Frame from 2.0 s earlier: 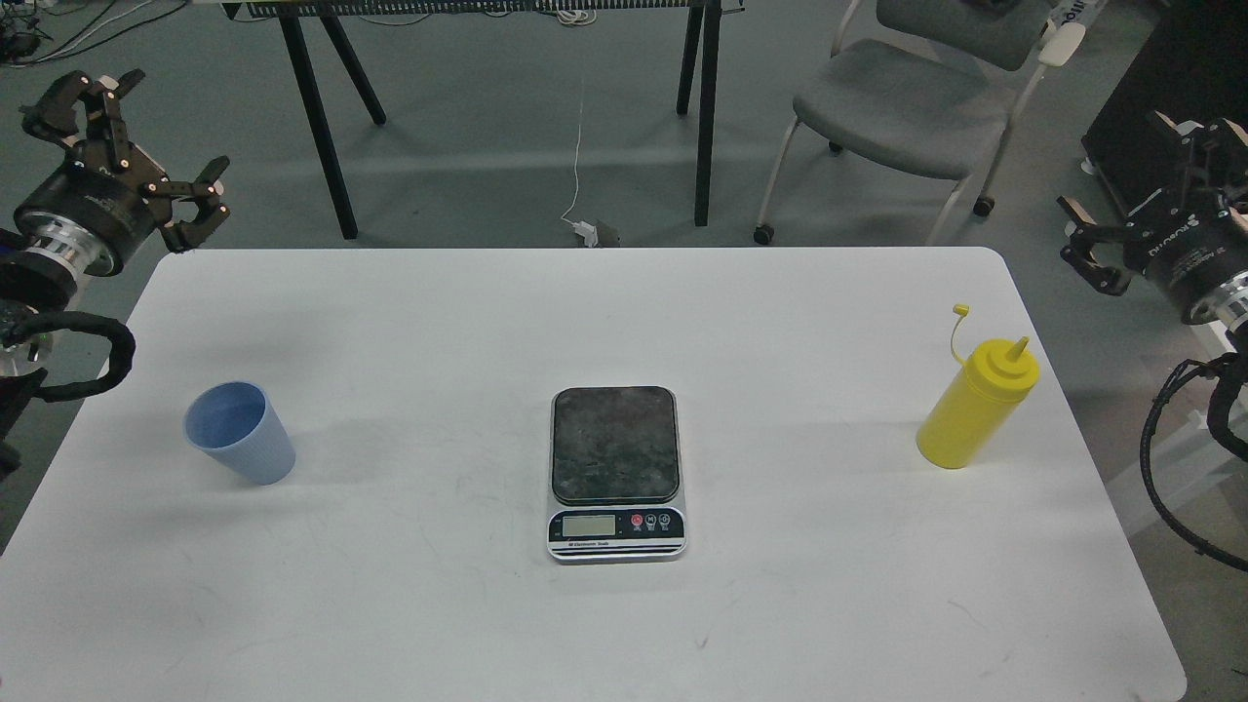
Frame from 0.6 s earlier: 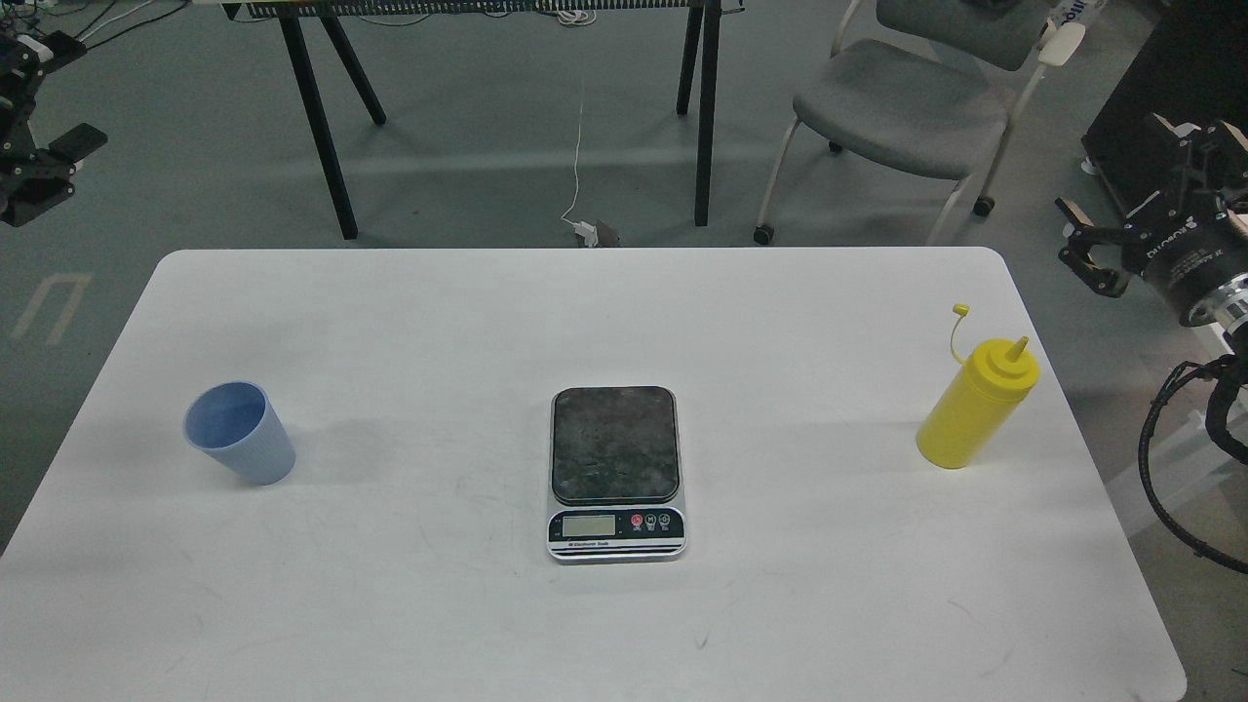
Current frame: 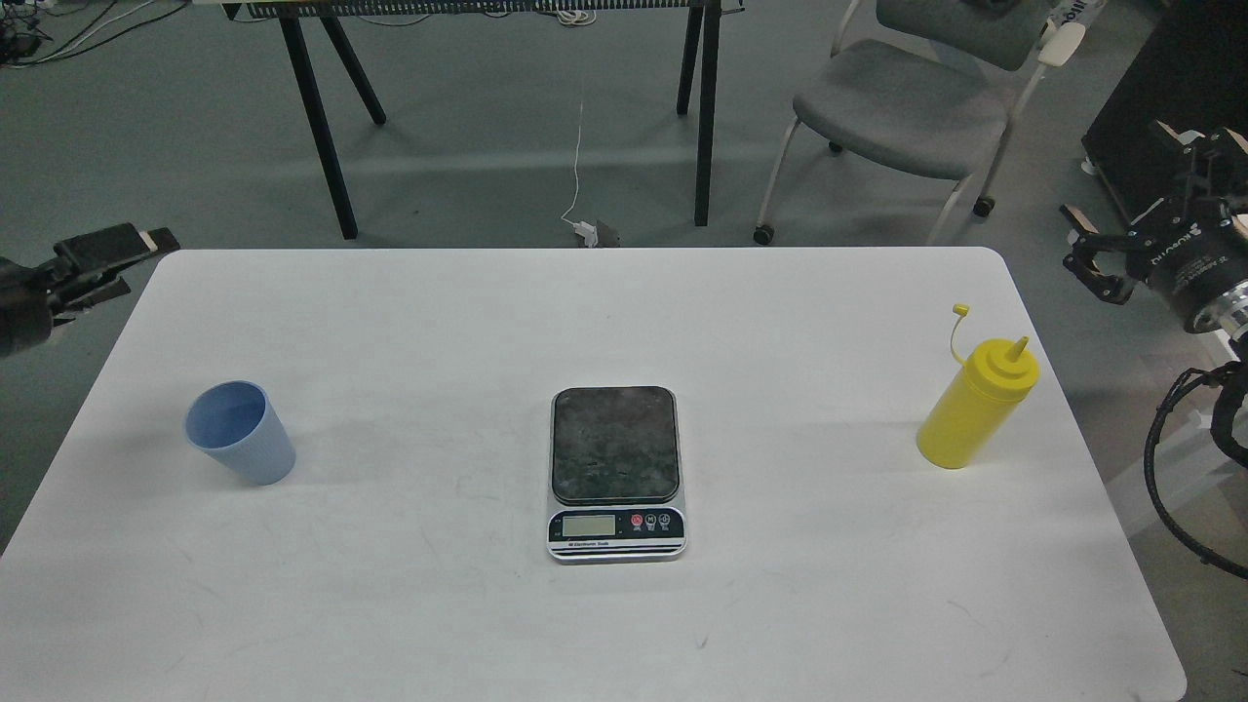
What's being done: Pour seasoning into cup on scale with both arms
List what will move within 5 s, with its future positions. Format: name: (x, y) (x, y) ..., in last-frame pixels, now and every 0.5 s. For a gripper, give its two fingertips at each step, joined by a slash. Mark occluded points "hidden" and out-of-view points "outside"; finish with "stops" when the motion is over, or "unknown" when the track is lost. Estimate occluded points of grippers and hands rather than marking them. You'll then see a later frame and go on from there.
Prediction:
blue plastic cup: (240, 433) (240, 433) (240, 433) (240, 433) (237, 435) (249, 414) (275, 376) (400, 358) (516, 379) (625, 400) (609, 401)
robot's left gripper: (175, 243)/(129, 282) (188, 338)/(122, 353) (200, 385)/(135, 400) (215, 398)/(155, 409) (219, 426)/(191, 429) (196, 425)/(192, 425) (229, 380)/(225, 380) (435, 329)/(431, 327) (568, 372)/(564, 369) (612, 380)/(607, 375) (601, 383)/(594, 376)
robot's right gripper: (1161, 125)/(1075, 200) (1161, 130)/(1075, 205) (1157, 131)/(1072, 206) (1159, 133)/(1075, 207) (1156, 137)/(1072, 211) (1154, 144)/(1070, 217) (1158, 145)/(1073, 217) (1172, 149)/(1085, 220) (1174, 157)/(1087, 228) stops

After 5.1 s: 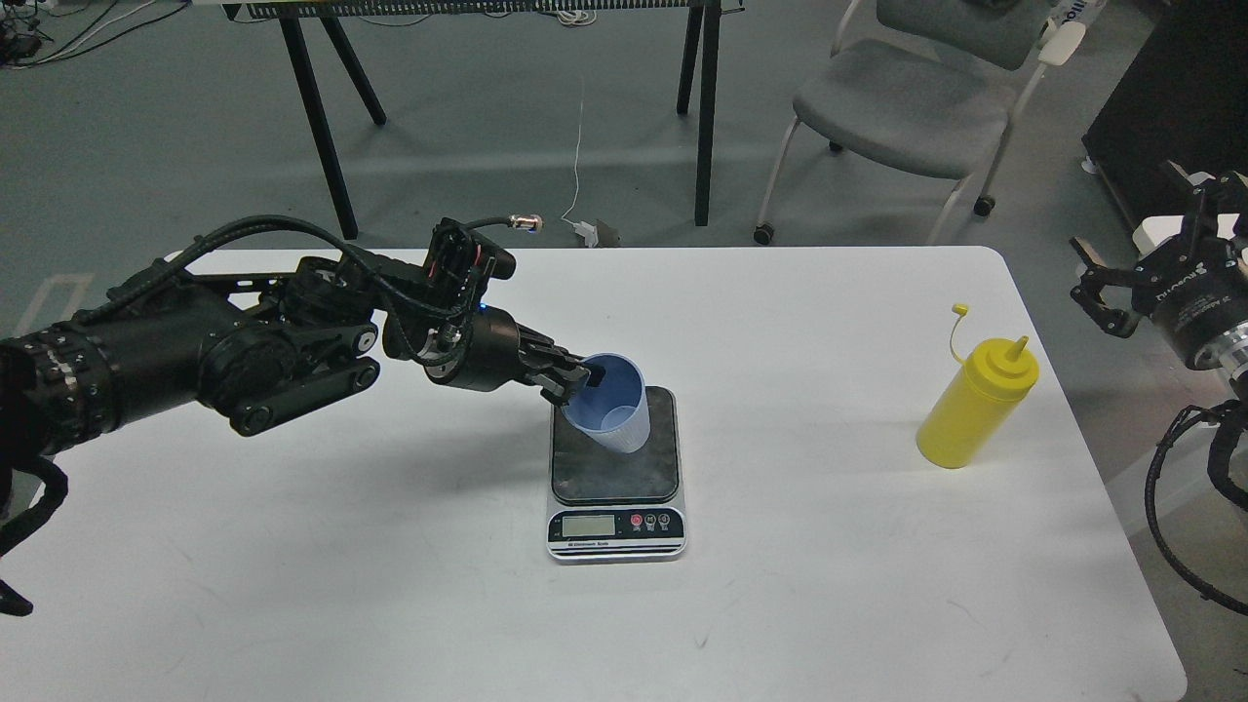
blue plastic cup: (606, 402) (623, 404) (634, 402) stops
robot's left gripper: (603, 384)/(595, 376) (627, 375)/(596, 350) outside/(442, 14) (203, 64)/(246, 129) (174, 102)/(214, 165) (182, 129)/(220, 191) (183, 139)/(221, 200) (184, 139)/(222, 200) (181, 144)/(219, 204) (186, 155)/(222, 215) (186, 155)/(222, 215)
robot's right gripper: (1173, 165)/(1086, 233) (1172, 170)/(1086, 238) (1236, 152)/(1140, 222) outside/(1206, 280) outside/(1159, 402) (1121, 391)/(1034, 438) (1076, 417)/(989, 452) (1076, 403)/(985, 431) (1030, 377)/(942, 403) (1037, 362)/(957, 383) (1027, 378)/(956, 402)

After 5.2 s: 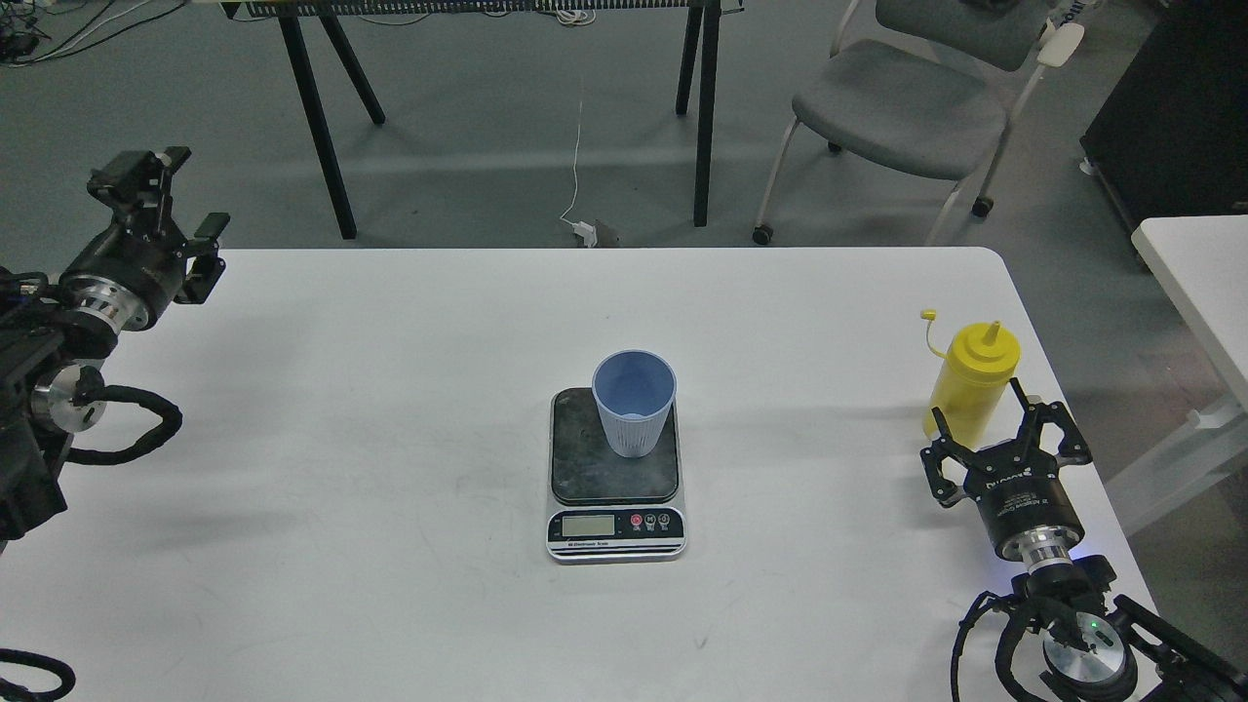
yellow squeeze bottle: (971, 386) (975, 383) (979, 390) (979, 392) (974, 386) (971, 381) (972, 375) (929, 307) (822, 188) (674, 150) (629, 215)
robot's left gripper: (187, 155)/(223, 215) (186, 155)/(222, 214) (188, 156)/(223, 216) (192, 157)/(226, 217) (193, 159)/(227, 219) (196, 161)/(228, 220) (198, 171)/(230, 230) (199, 169)/(231, 228) (219, 160)/(251, 219) (226, 153)/(260, 213) (229, 154)/(262, 214)
robot's right gripper: (1012, 382)/(943, 407) (1012, 388)/(931, 419) (1030, 407)/(948, 439) (1048, 397)/(963, 426) (1035, 387)/(950, 414) (1012, 353)/(932, 376) (996, 359)/(953, 371) (976, 307)/(944, 322) (792, 167)/(801, 186) (651, 183)/(674, 175) (611, 253)/(634, 238)

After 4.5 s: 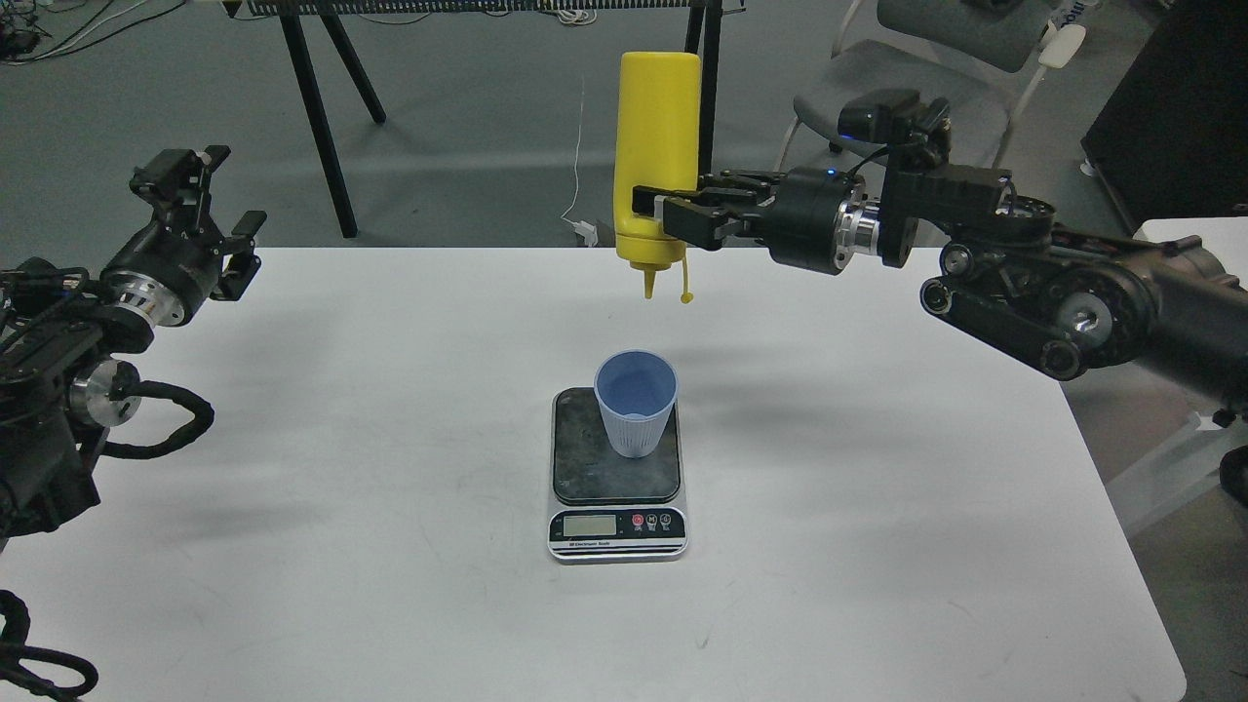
yellow squeeze bottle: (657, 160) (626, 220) (696, 136) (831, 104) (967, 199) (956, 334) (923, 385) (922, 408) stops
robot's left gripper: (227, 153)/(260, 213) (229, 154)/(263, 214) (229, 154)/(263, 213) (228, 155)/(261, 214) (231, 155)/(263, 214) (229, 156)/(260, 215) (224, 156)/(256, 215) (228, 153)/(260, 213) (233, 146)/(266, 206) (234, 115)/(269, 177) (242, 87)/(280, 151)
robot's right gripper: (642, 191)/(665, 182) (612, 255)/(634, 240) (614, 235)/(637, 222) (884, 21)/(851, 64) (1022, 226)/(975, 241) (983, 323)/(938, 327) (952, 373)/(904, 373) (971, 404)/(887, 405) (978, 437)/(889, 438) (1204, 387)/(1098, 418) (1176, 23)/(1084, 107)

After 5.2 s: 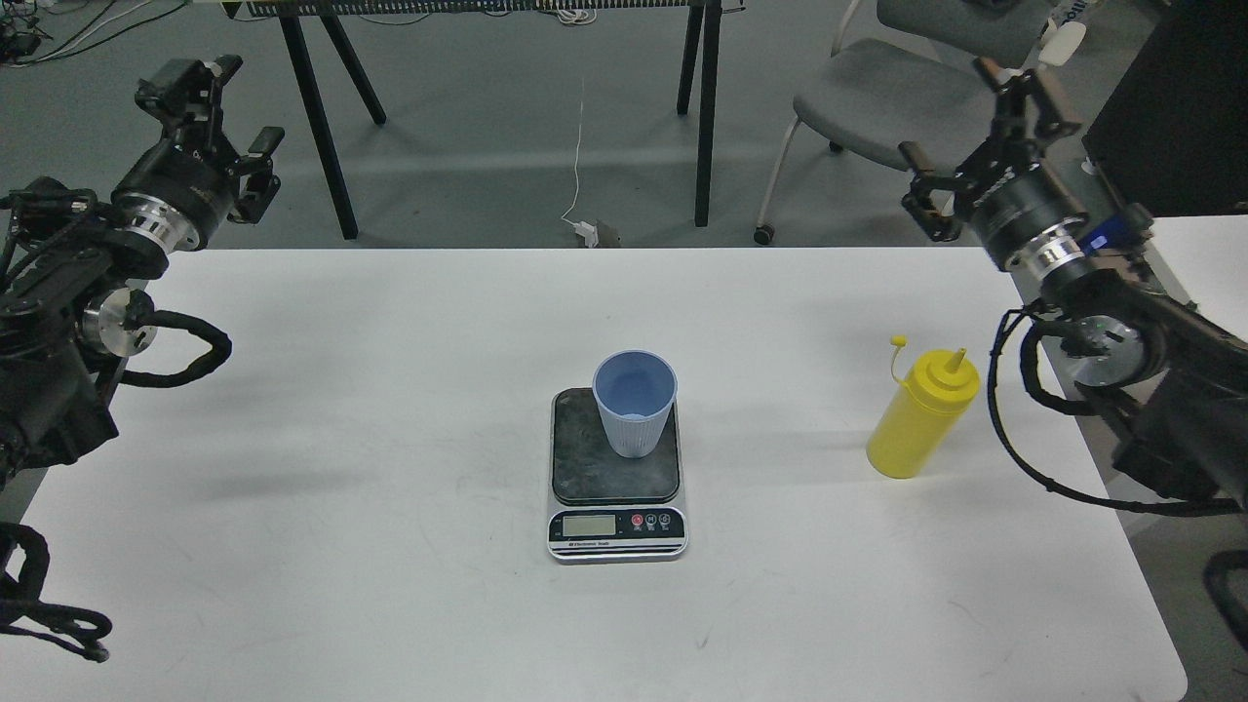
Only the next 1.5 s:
robot's left gripper: (238, 60)/(278, 125) (252, 31)/(293, 99) (242, 22)/(286, 91) (221, 14)/(277, 83)
robot's right gripper: (963, 66)/(896, 141) (845, 80)/(783, 154) (935, 55)/(861, 126) (960, 66)/(883, 134)

